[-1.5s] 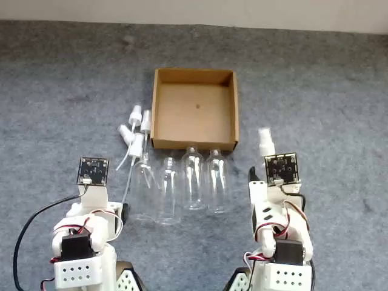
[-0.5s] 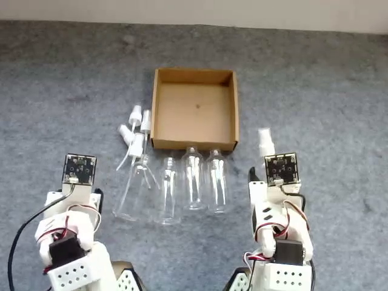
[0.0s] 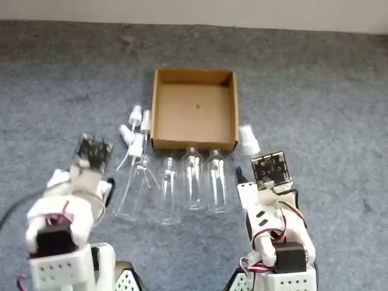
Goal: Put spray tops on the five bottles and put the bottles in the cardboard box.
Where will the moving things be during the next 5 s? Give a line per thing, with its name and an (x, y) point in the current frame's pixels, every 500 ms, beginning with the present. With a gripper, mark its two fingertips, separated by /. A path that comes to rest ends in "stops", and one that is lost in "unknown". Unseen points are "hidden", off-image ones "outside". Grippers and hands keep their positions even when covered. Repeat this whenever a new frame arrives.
clear bottle with spray top: (259, 174) (218, 174) (177, 175) (177, 176) (177, 177) (177, 178) (178, 178) (177, 178) (199, 121) (166, 112) (166, 109)
left gripper: (82, 170)/(110, 178) (92, 145)/(122, 151) (103, 120)/(135, 124) (94, 122)/(129, 125) (86, 124)/(123, 125) (90, 127)/(128, 127) (114, 130)/(148, 133) (105, 127)/(146, 131) (101, 139)/(149, 141) (140, 148)/(177, 165) (142, 145)/(179, 166)
right gripper: (238, 167)/(269, 161) (199, 176)/(226, 161) (159, 184)/(183, 161) (159, 185)/(183, 162) (159, 186)/(183, 163) (160, 186)/(183, 163) (162, 187)/(184, 164) (160, 186)/(183, 163) (176, 118)/(207, 110) (144, 112)/(174, 101) (148, 112)/(178, 100)

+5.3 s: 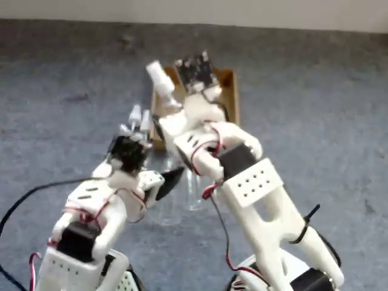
clear bottle with spray top: (171, 115) (173, 128) (172, 125) (185, 83) (178, 65) (173, 61) (172, 64) (173, 65) stops
left gripper: (145, 147)/(184, 168) (142, 144)/(178, 169) (145, 141)/(182, 169) (138, 144)/(169, 158) (122, 136)/(152, 142) (114, 132)/(144, 135) stops
right gripper: (153, 116)/(183, 106) (151, 135)/(182, 122) (153, 131)/(184, 121) (169, 82)/(197, 77) (163, 64)/(189, 58) (158, 60)/(183, 54) (158, 62)/(183, 56) (158, 64)/(185, 58) (158, 62)/(188, 56) (159, 57)/(190, 50) (165, 62)/(196, 55)

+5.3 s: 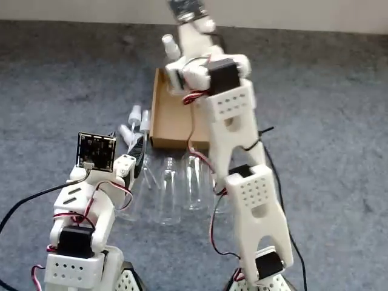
clear plastic bottle: (217, 182) (217, 182) (216, 182) (212, 181) (234, 185) (302, 188) (317, 175) (316, 175) (318, 167) (307, 166) (295, 178)
left gripper: (114, 132)/(144, 135) (113, 132)/(142, 135) (113, 132)/(142, 135) (113, 132)/(142, 135) (113, 132)/(142, 135) (113, 132)/(142, 135) (113, 138)/(142, 141) (113, 139)/(142, 142) (114, 140)/(143, 144) (105, 133)/(133, 137) (102, 126)/(128, 131)
right gripper: (172, 75)/(203, 68) (207, 89)/(238, 84) (208, 162)/(236, 157) (200, 178)/(226, 172) (223, 184)/(245, 180) (290, 187)/(313, 190) (306, 170)/(327, 175) (303, 173)/(324, 179) (305, 159)/(327, 165) (293, 153)/(317, 157) (276, 171)/(303, 174)

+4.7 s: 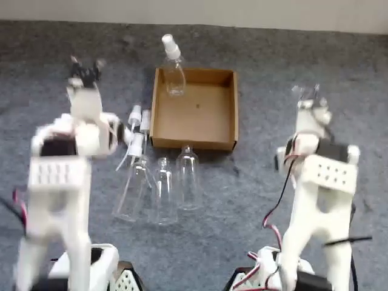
clear plastic bottle: (296, 173) (295, 181) (295, 181) (295, 181) (295, 181) (295, 181) (292, 179) (289, 176) (285, 173) (234, 176) (182, 184)
white spray top with tube: (133, 161) (133, 161) (132, 164) (120, 170) (112, 171) (110, 170) (106, 163) (98, 151) (90, 139) (86, 125) (90, 123)
white spray top with tube: (133, 127) (133, 127) (133, 127) (125, 126) (121, 125) (119, 124) stops
white spray top with tube: (133, 145) (133, 145) (133, 145) (124, 144) (120, 142) stops
left gripper: (97, 124)/(125, 127) (106, 128)/(130, 134) (119, 131)/(139, 142) (107, 137)/(127, 147) (97, 131)/(117, 141) (96, 138)/(114, 146) (94, 139)/(111, 145) (89, 125)/(105, 130) (84, 112)/(98, 115) (71, 103)/(91, 101) (65, 109)/(90, 101)
right gripper: (279, 163)/(304, 166) (275, 176)/(301, 179) (275, 176)/(301, 179) (275, 176)/(301, 179) (275, 176)/(301, 179) (275, 176)/(301, 179) (272, 174)/(299, 176) (268, 170)/(296, 172) (264, 167)/(292, 167) (211, 172)/(237, 162) (158, 184)/(181, 163)

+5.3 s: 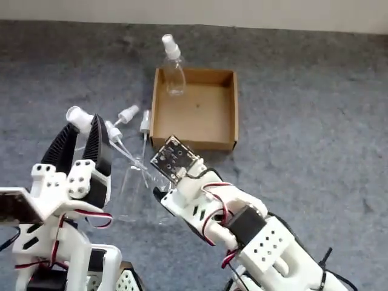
clear plastic bottle: (179, 190) (179, 191) (179, 190) (180, 191) (181, 191) (181, 191) (181, 191) (184, 190) (195, 184) (207, 178) (214, 174)
white spray top with tube: (98, 133) (113, 139) (118, 140) (113, 142) (111, 145) (110, 142) (109, 139) (113, 138) (140, 145) (167, 152) (185, 156)
left gripper: (74, 122)/(97, 114) (90, 125)/(113, 119) (95, 128)/(119, 123) (89, 132)/(114, 125) (87, 133)/(112, 127) (86, 131)/(110, 125) (84, 128)/(107, 122) (90, 128)/(112, 122) (119, 134)/(140, 133) (149, 141)/(168, 144) (160, 143)/(180, 150)
right gripper: (154, 190)/(176, 168) (154, 189)/(177, 168) (154, 189)/(177, 168) (155, 189)/(178, 168) (156, 188)/(179, 167) (156, 187)/(179, 167) (155, 187)/(179, 167) (157, 185)/(181, 165) (164, 179)/(187, 159) (172, 172)/(194, 152) (176, 166)/(198, 147)

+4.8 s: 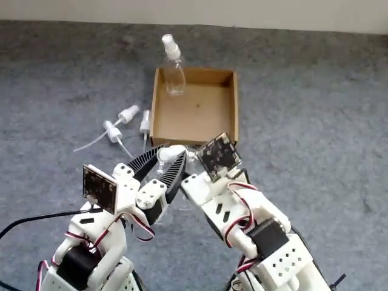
clear plastic bottle: (213, 175) (216, 174) (216, 173) (216, 173) (216, 173) (216, 176) (215, 177) (215, 177) (215, 177) (217, 159) (207, 126)
white spray top with tube: (184, 156) (186, 156) (187, 156) (187, 156) (187, 156) (190, 159) (191, 161) (191, 161) (191, 161) (200, 136) (199, 87)
left gripper: (167, 144)/(186, 151) (151, 142)/(173, 148) (128, 125)/(153, 130) (115, 126)/(141, 132) (133, 126)/(155, 132) (148, 128)/(168, 134) (153, 128)/(174, 134) (153, 127)/(173, 133) (155, 128)/(174, 133) (156, 129)/(178, 137) (164, 137)/(192, 153)
right gripper: (176, 168)/(198, 148) (175, 164)/(198, 146) (175, 162)/(198, 145) (175, 162)/(198, 145) (175, 162)/(198, 145) (175, 164)/(199, 148) (176, 164)/(200, 149) (177, 165)/(200, 150) (177, 165)/(201, 150) (187, 142)/(214, 127) (184, 98)/(217, 92)

